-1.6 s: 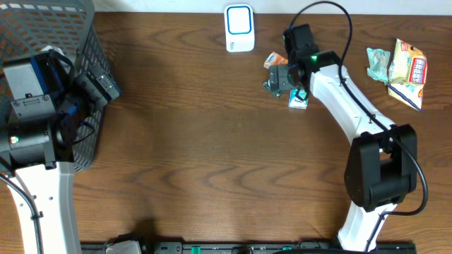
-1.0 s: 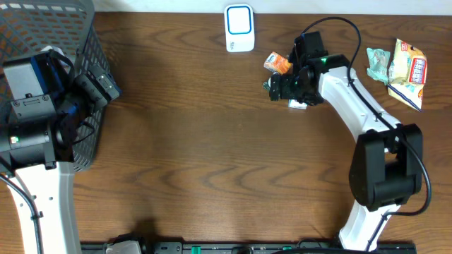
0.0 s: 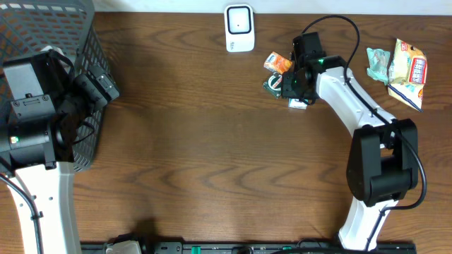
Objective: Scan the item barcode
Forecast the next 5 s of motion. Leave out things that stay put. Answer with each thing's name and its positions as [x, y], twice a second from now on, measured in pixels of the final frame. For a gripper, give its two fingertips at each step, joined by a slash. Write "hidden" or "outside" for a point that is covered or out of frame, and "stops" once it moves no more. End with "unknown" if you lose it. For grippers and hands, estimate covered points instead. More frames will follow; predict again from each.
teal and white tissue pack: [299, 97] [286, 100] [273, 104] [260, 107] [219, 116] [219, 133] [238, 137] [242, 138] stops
robot's right gripper: [285, 90]/[299, 91] [294, 97]/[302, 97] [296, 105]/[296, 105] [256, 109]/[256, 109] [220, 119]/[220, 119] [219, 135]/[220, 135] [251, 130]/[267, 135] [252, 127]/[280, 125] [227, 115]/[256, 110] [221, 117]/[251, 112] [233, 125]/[249, 123]

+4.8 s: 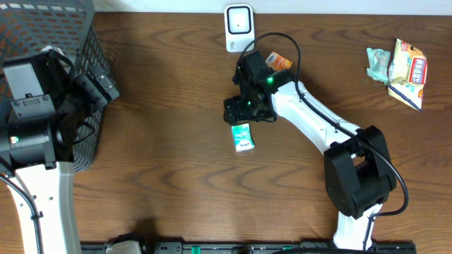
teal and white tissue pack: [242, 138] [242, 137] [242, 135] [243, 125] [248, 127] [251, 132] [251, 132] [251, 132] hidden hidden [250, 120]
robot's right gripper: [226, 118]/[249, 115] [240, 134]/[252, 132] [244, 139]/[244, 139] [247, 124]/[247, 124] [249, 121]/[250, 121] [252, 133]/[264, 134] [228, 121]/[249, 120] [227, 135]/[241, 135] [239, 144]/[239, 144] [251, 146]/[253, 147] [248, 99]/[254, 100]

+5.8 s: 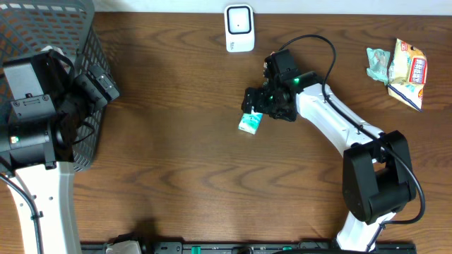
teal and white tissue pack: [250, 120] [250, 120] [250, 120] [250, 120] [246, 122] [233, 122] [232, 100] [239, 84] stops
robot's right gripper: [243, 107]/[273, 112] [241, 111]/[271, 115] [243, 113]/[268, 118] [246, 116]/[263, 120] [253, 119]/[253, 119] [227, 121]/[227, 121] [229, 98]/[229, 98] [240, 81]/[240, 81] stops

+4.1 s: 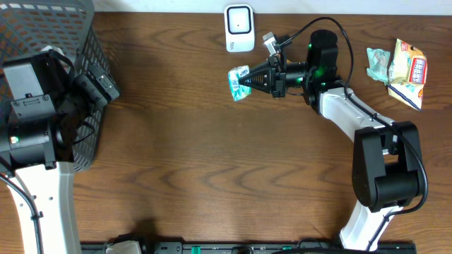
robot's right gripper: [240, 80]/[240, 80] [239, 78]/[239, 78] [239, 78]/[239, 78] [235, 79]/[235, 79] [231, 90]/[231, 90] [245, 62]/[245, 62] [246, 14]/[246, 14] outside [246, 6]/[246, 6] [251, 7]/[251, 7] [371, 7]/[371, 7]

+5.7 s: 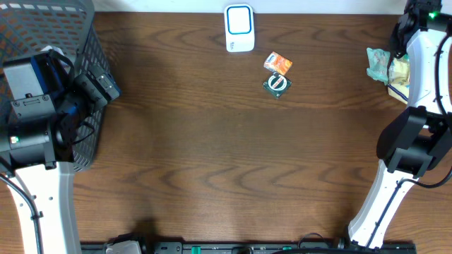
teal and white tissue pack: [405, 54] [398, 71] stops
dark green square packet with round white logo: [277, 85] [277, 85] [277, 85] [277, 85] [277, 85] [277, 85] [272, 86] [249, 92] [240, 95] stops
robot's right gripper: [413, 45]/[417, 46] [399, 52]/[429, 59] [337, 35]/[359, 42] [278, 32]/[298, 30] [276, 41]/[278, 41] [288, 63]/[288, 63] [287, 79]/[287, 79] [257, 86]/[257, 86] [269, 59]/[277, 57] [278, 43]/[289, 41] [275, 68]/[282, 67]

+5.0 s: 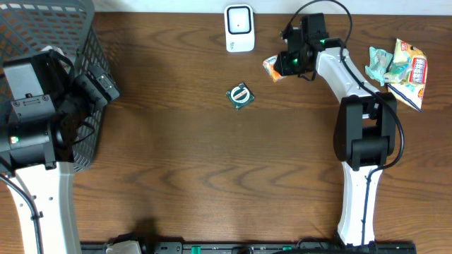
orange tissue pack: [275, 68] [267, 85] [267, 85] [267, 85] [267, 85] [267, 85] [266, 86] [265, 87] [262, 83] [259, 79] [257, 77]
robot's right gripper: [275, 68]/[282, 67] [262, 82]/[274, 80] [261, 79]/[277, 77] [258, 84]/[278, 81] [260, 83]/[282, 80] [262, 79]/[277, 78] [261, 83]/[272, 83] [266, 85]/[266, 85] [256, 78]/[256, 78] stops

